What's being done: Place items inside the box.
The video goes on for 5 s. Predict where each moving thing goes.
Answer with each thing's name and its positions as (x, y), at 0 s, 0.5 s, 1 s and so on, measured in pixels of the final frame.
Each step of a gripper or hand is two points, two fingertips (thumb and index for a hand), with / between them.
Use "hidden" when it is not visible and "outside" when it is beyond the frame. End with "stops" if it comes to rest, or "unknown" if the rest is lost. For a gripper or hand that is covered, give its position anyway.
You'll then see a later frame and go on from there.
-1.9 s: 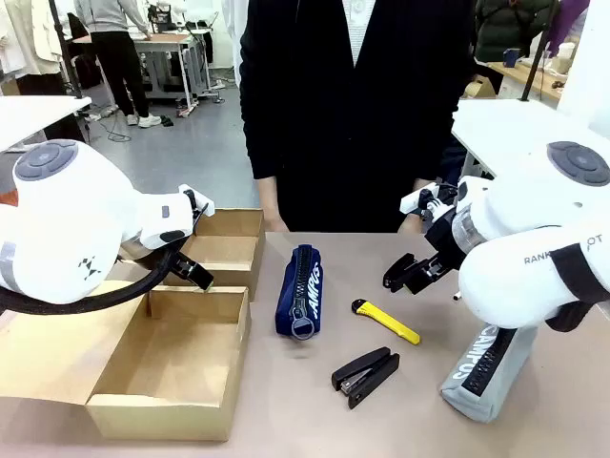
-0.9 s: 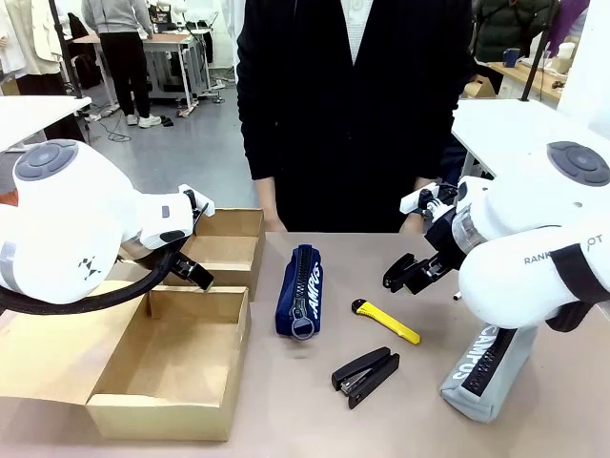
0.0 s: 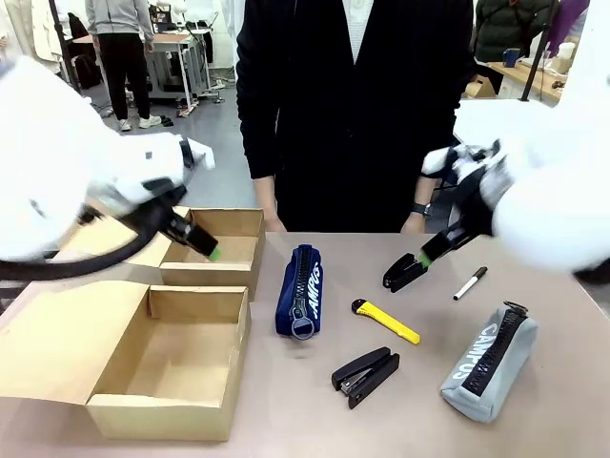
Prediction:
yellow utility knife: (386, 322) (386, 322) (386, 322) (386, 322) (386, 322) (386, 322) (378, 319) (340, 305) (302, 291) (263, 276) (225, 262)
hand on the left: (285, 237)/(277, 250) (286, 237)/(278, 250) (287, 237)/(280, 251) (288, 238)/(281, 251) (304, 231)/(299, 245) (367, 227)/(375, 244) (388, 309)/(404, 336) (371, 291)/(382, 316) (354, 274)/(360, 296) (336, 257)/(338, 275) (319, 239)/(316, 255)
robot's left gripper: (207, 254)/(172, 235) (60, 197)/(48, 215) outside outside outside stops
robot's right gripper: (458, 241)/(423, 258) outside/(608, 201) outside outside outside outside outside outside outside outside outside

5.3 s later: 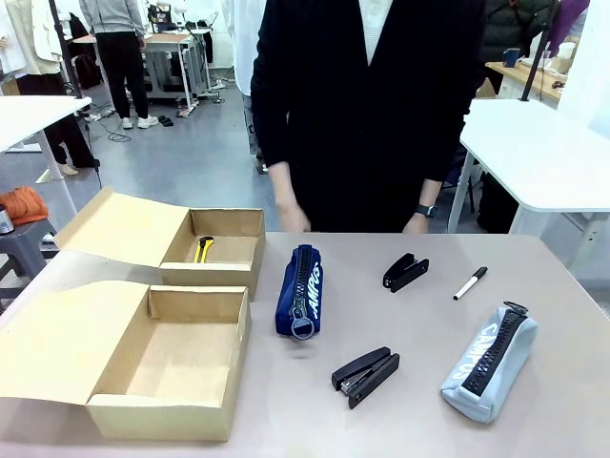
grey pencil case: (490, 363) (490, 363) (490, 363) (490, 363) (490, 363) (488, 360) (457, 286) (390, 203) (323, 187) (266, 210) (223, 237)
hand on the left: (309, 229)/(303, 243) (270, 232)/(262, 248) (274, 234)/(266, 249) (283, 235)/(275, 250) (288, 232)/(281, 247) (292, 230)/(285, 245) (309, 217)/(305, 231) (352, 181)/(354, 188) (309, 156)/(303, 169) (259, 185)/(245, 198) (223, 223)/(204, 232)
hand on the right: (402, 235)/(409, 249) (396, 234)/(403, 248) (395, 234)/(402, 248) (392, 217)/(399, 224) (476, 286)/(495, 304) (507, 323)/(529, 342) (473, 252)/(486, 272) (400, 178)/(400, 191) (384, 177)/(382, 188) (400, 207)/(402, 219) (416, 235)/(422, 248)
robot's right gripper: outside outside outside outside (433, 323)/(404, 294) (608, 302)/(600, 255) outside outside outside (534, 302)/(506, 268) (549, 307)/(519, 273)

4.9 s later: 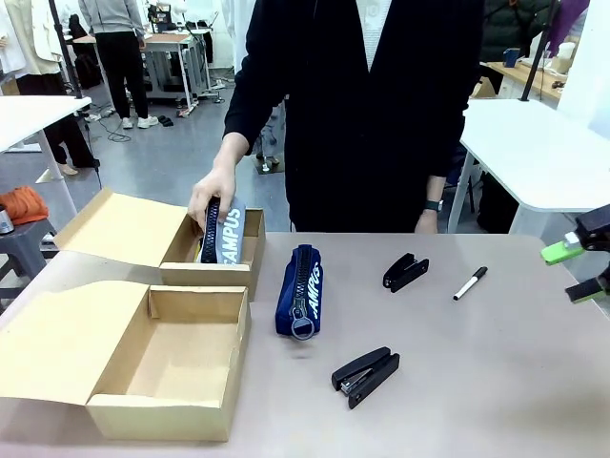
grey pencil case: (223, 235) (224, 247) stops
navy blue pencil case: (300, 291) (300, 291) (300, 291) (300, 291) (300, 291) (300, 291) (300, 291) (301, 294) (297, 299) (301, 328) (294, 363)
hand on the left: (222, 219)/(204, 228) (227, 239)/(205, 246) (257, 222)/(240, 228) (289, 211)/(282, 221) (270, 235)/(260, 249) (265, 236)/(256, 250) (264, 237)/(255, 250) (271, 237)/(263, 250) (278, 237)/(271, 250) outside (287, 230)/(280, 244)
hand on the right: (416, 235)/(421, 248) (417, 235)/(423, 248) outside outside outside (396, 236)/(403, 249) (396, 235)/(403, 249) (397, 235)/(405, 249) (403, 236)/(409, 250) (405, 238)/(412, 251) outside
robot's right gripper: (565, 298)/(538, 260) (398, 336)/(350, 317) (335, 344)/(282, 330) (320, 311)/(270, 293) (319, 300)/(275, 286) (316, 303)/(283, 293) (313, 307)/(287, 301) (305, 308)/(300, 306) (294, 305)/(290, 304) (314, 341)/(310, 340) (323, 357)/(318, 356)

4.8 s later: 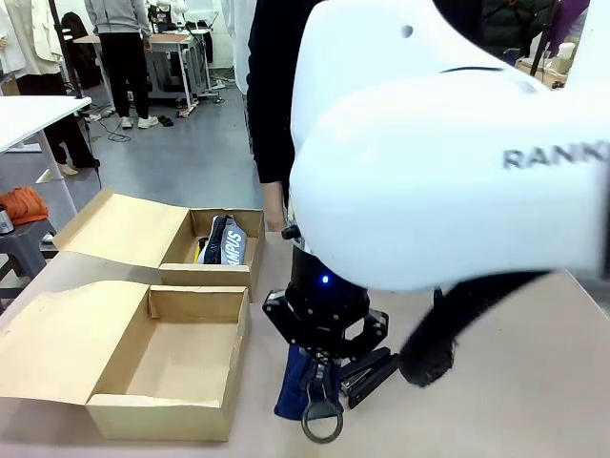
navy blue pencil case: (315, 363) (262, 363) (188, 365) (159, 364) (181, 360) (200, 366) (205, 363) (207, 364) stops
hand on the left: (287, 230)/(280, 244) outside outside (367, 175)/(362, 190) outside outside outside outside outside (320, 192)/(312, 206) (296, 213)/(288, 227)
hand on the right: outside outside (396, 274)/(410, 286) (376, 160)/(373, 177) outside outside outside outside outside outside outside
robot's right gripper: (319, 368)/(314, 367) (301, 360)/(296, 358) (176, 374)/(171, 373) (158, 372)/(153, 370) (185, 362)/(181, 361) (196, 386)/(192, 385) (200, 384)/(196, 382) (222, 388)/(184, 375) (225, 385)/(179, 369) (238, 360)/(180, 343) (332, 345)/(263, 325)

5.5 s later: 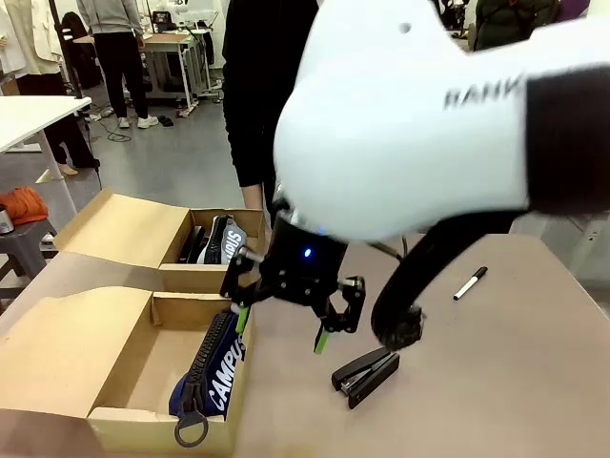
white pen with black cap: (470, 283) (470, 283) (470, 283) (469, 283) (467, 281) (462, 270) (391, 206) hidden (248, 235) (249, 249) (250, 256)
hand on the left: (272, 235)/(263, 248) (278, 234)/(271, 247) (285, 233)/(278, 247) (292, 232)/(285, 246) (299, 231)/(291, 245) (308, 229)/(301, 242) (357, 195)/(363, 214) (305, 175)/(299, 185) (246, 216)/(250, 221) (255, 214)/(246, 222) (318, 197)/(318, 207)
hand on the right: outside outside outside (398, 236)/(406, 243) (432, 260)/(441, 267) (460, 272)/(468, 280) (387, 207)/(393, 218) (383, 203)/(383, 211) (413, 228)/(418, 240) outside outside
robot's right gripper: (315, 347)/(246, 326) (407, 282)/(346, 229) outside outside outside outside outside (555, 352)/(521, 317) (546, 413)/(522, 419) (429, 380)/(432, 418) (349, 353)/(364, 392)

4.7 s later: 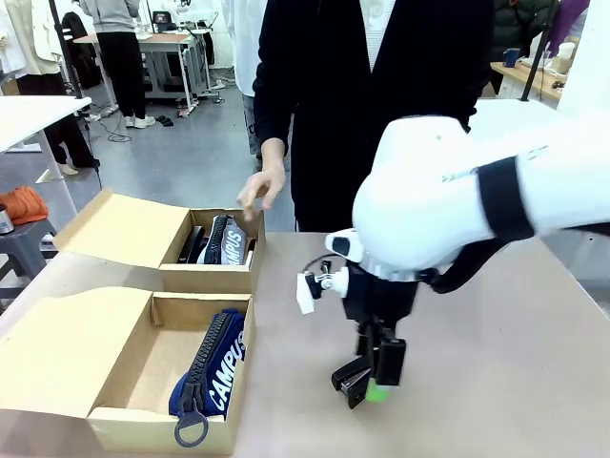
black stapler: (366, 377) (366, 377) (366, 377) (366, 377) (367, 377) (373, 378) (381, 380) (363, 364) (352, 359) (341, 355) (335, 353)
cardboard box with lid: (172, 244) (172, 244) (172, 244) (172, 244) (172, 244) (172, 244) (172, 244) (172, 244) (186, 242) (201, 240) (210, 239)
hand on the left: (265, 207)/(247, 218) (302, 210)/(299, 223) (273, 232)/(266, 247) (266, 234)/(258, 249) (265, 235)/(258, 250) (274, 233)/(267, 247) (279, 226)/(271, 239) (224, 205)/(214, 209) (219, 186)/(208, 194) (214, 166)/(201, 178) (212, 155)/(197, 169)
hand on the right: outside outside outside outside outside outside outside (234, 194)/(229, 203) (217, 193)/(204, 205) (201, 193)/(179, 208) (192, 193)/(164, 209)
robot's right gripper: (367, 358)/(376, 399) (336, 348)/(358, 389) (338, 354)/(364, 395) (352, 362)/(379, 402) (362, 373)/(372, 389) (367, 373)/(372, 382) (382, 381)/(386, 400) (367, 353)/(354, 373) (358, 354)/(343, 371) (347, 348)/(329, 364) (347, 348)/(329, 364)

